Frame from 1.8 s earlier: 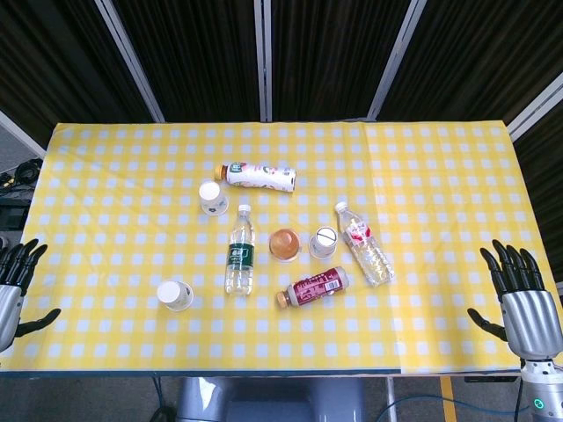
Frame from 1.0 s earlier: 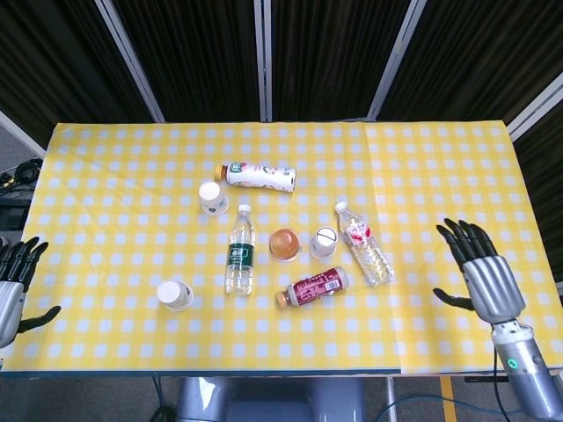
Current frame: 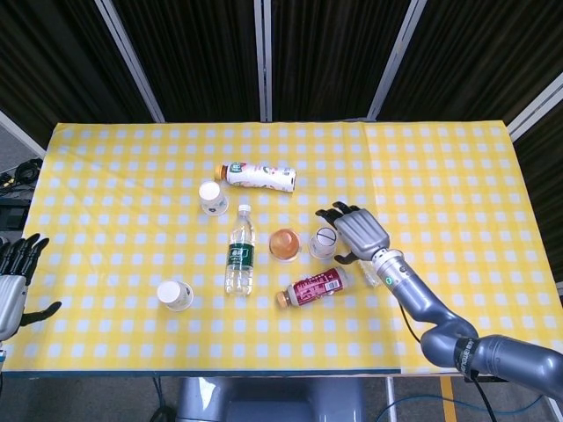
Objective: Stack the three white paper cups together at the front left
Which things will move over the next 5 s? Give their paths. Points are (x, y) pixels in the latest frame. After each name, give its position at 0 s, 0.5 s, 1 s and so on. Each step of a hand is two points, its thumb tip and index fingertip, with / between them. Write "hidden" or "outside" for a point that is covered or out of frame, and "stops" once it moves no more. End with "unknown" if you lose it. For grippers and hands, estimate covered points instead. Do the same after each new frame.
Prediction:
white paper cup with black line: (324, 243) (324, 243) (320, 244) (311, 254) (290, 291) (265, 321) (255, 324) stops
left robot hand: (61, 303)/(48, 239) (61, 304)/(48, 239) (62, 304)/(50, 240) (63, 305)/(51, 240) (63, 305)/(52, 240) (62, 304)/(52, 240) (63, 305)/(53, 241) (64, 304)/(55, 241) (90, 299)/(93, 239) (178, 306)/(218, 263) (220, 335)/(272, 312)
right robot hand: (334, 258)/(316, 213) (326, 255)/(310, 217) (324, 253)/(312, 224) (318, 263)/(306, 238) (301, 301)/(280, 279) (276, 330)/(248, 315) (273, 337)/(229, 313) (296, 314)/(252, 285) (407, 277)/(379, 228) (456, 302)/(456, 240) (464, 299)/(468, 237)

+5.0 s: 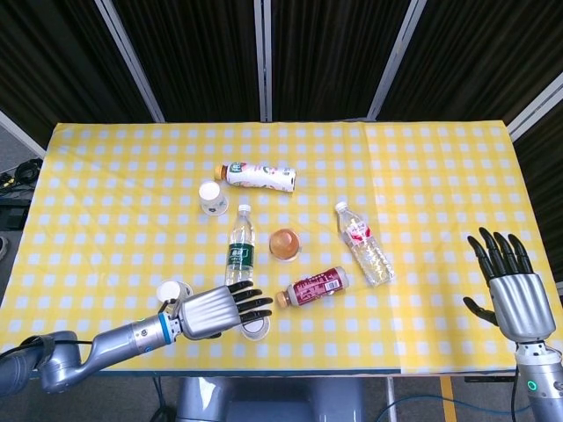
white paper cup with black line: (254, 324) (254, 324) (235, 305) (207, 289) (156, 288) (160, 291) (174, 295) stops
left robot hand: (220, 335)/(272, 312) (239, 334)/(274, 320) (221, 315)/(252, 297) (193, 299)/(219, 278) (144, 299)/(161, 275) (147, 302)/(165, 280) (146, 308)/(182, 258) (164, 258)/(191, 205) (192, 216)/(212, 170) (202, 208)/(219, 165) (205, 208)/(216, 181)
right robot hand: (464, 299)/(468, 237) (464, 298)/(468, 236) (462, 300)/(465, 238) (458, 301)/(460, 241) (452, 302)/(453, 242) (454, 302)/(454, 241) (454, 301)/(455, 241) (454, 300)/(455, 240) (465, 294)/(470, 233) (473, 291)/(480, 229) (473, 290)/(481, 229)

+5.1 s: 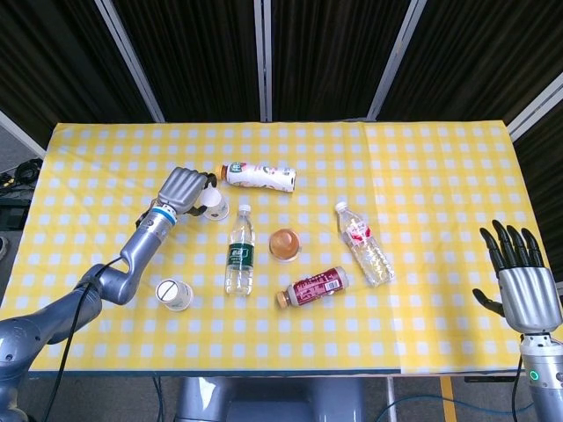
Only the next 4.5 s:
white paper cup: (214, 203) (213, 201) (193, 223) (170, 260) (164, 281) (161, 286) (164, 290) (167, 294) stops
left robot hand: (206, 207)/(215, 185) (202, 206)/(211, 182) (180, 228)/(190, 203) (154, 266)/(168, 241) (147, 286)/(162, 261) (144, 291)/(160, 267) (147, 295)/(164, 272) (150, 300)/(172, 273) (140, 298)/(163, 254) (125, 288)/(142, 230)
right robot hand: (473, 290)/(480, 229) (471, 292)/(477, 230) (467, 294)/(473, 232) stops

